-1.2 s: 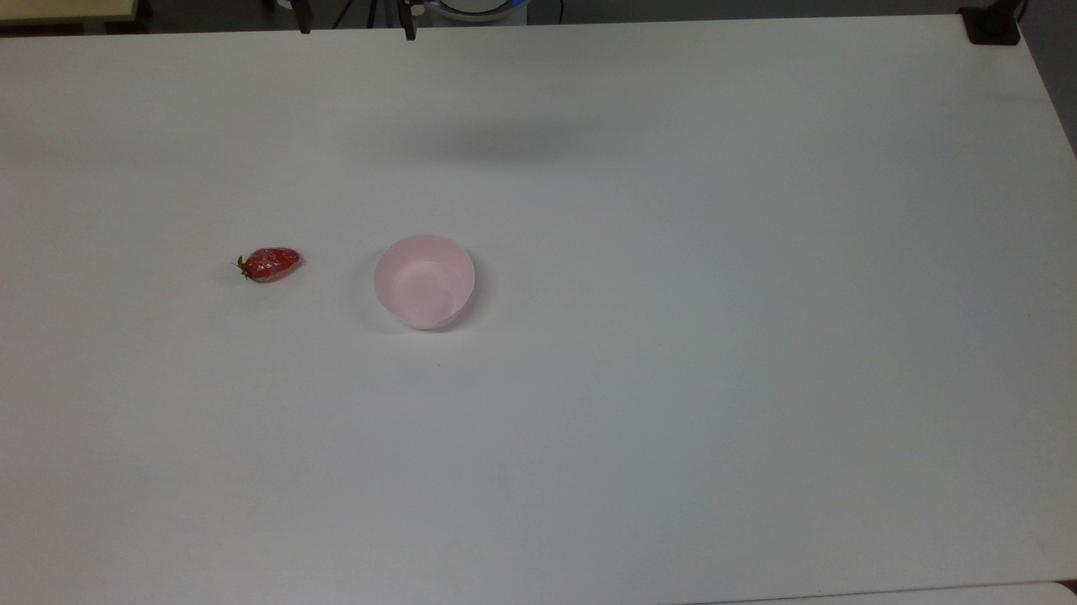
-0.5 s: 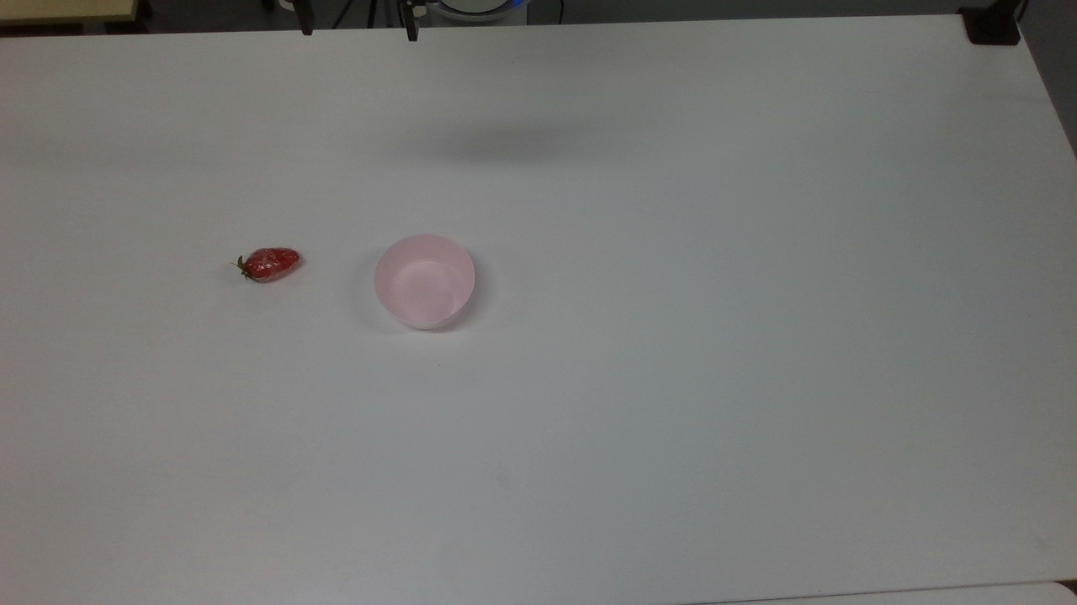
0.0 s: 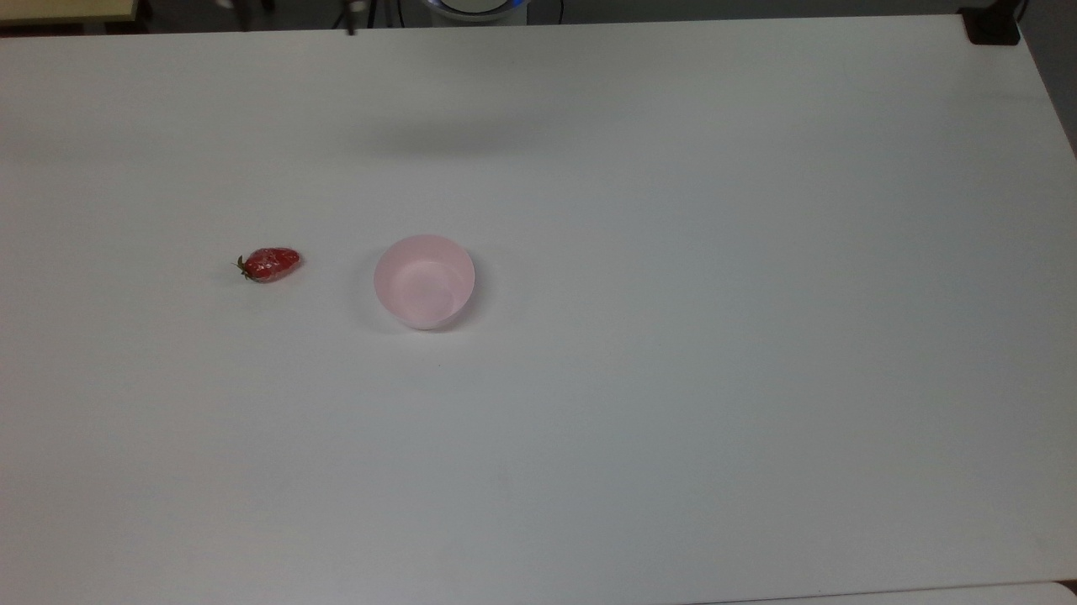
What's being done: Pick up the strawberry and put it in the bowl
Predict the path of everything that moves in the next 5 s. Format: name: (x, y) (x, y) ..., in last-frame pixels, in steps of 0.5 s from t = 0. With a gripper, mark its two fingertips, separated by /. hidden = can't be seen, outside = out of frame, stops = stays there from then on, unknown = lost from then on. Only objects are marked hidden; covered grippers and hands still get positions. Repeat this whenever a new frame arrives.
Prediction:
red strawberry: (269, 264) (269, 264) (269, 264) (269, 264) (269, 265) (270, 268) (287, 275) (378, 282) (418, 294) (427, 299) (431, 301)
gripper: (249, 28)/(345, 30) (154, 92)/(233, 116) (194, 187)/(230, 238) (247, 231)/(280, 283) (266, 246)/(294, 288) (272, 260)/(286, 281) (289, 267)/(305, 288) (383, 275)/(406, 292) (411, 275)/(438, 295) (384, 224)/(443, 267) (364, 65)/(432, 111)

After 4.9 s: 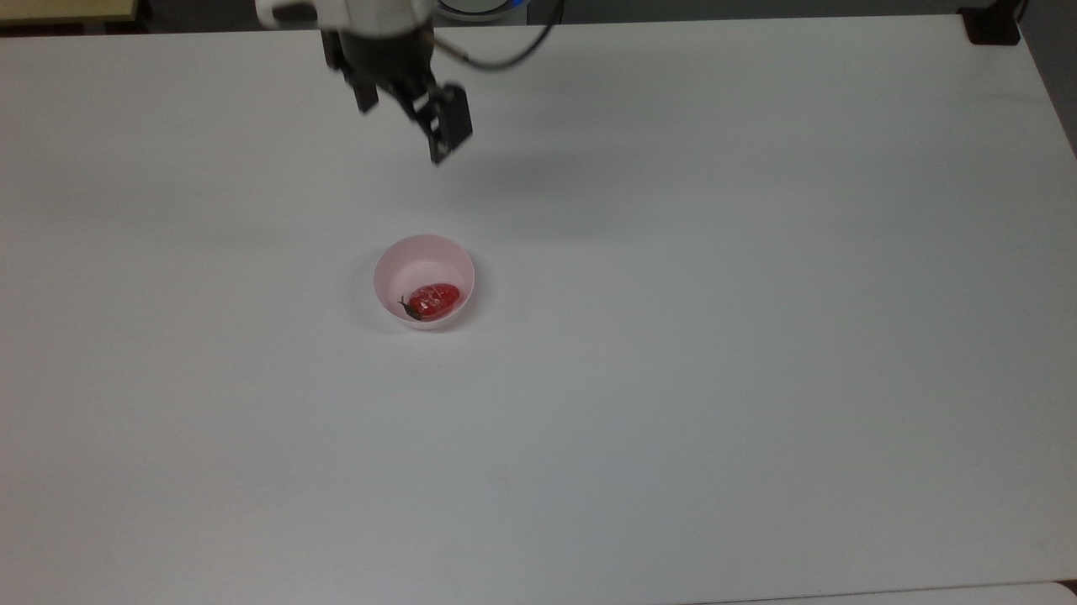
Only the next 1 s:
gripper: (370, 105)/(436, 150) outside/(430, 37) (329, 17)/(423, 31)

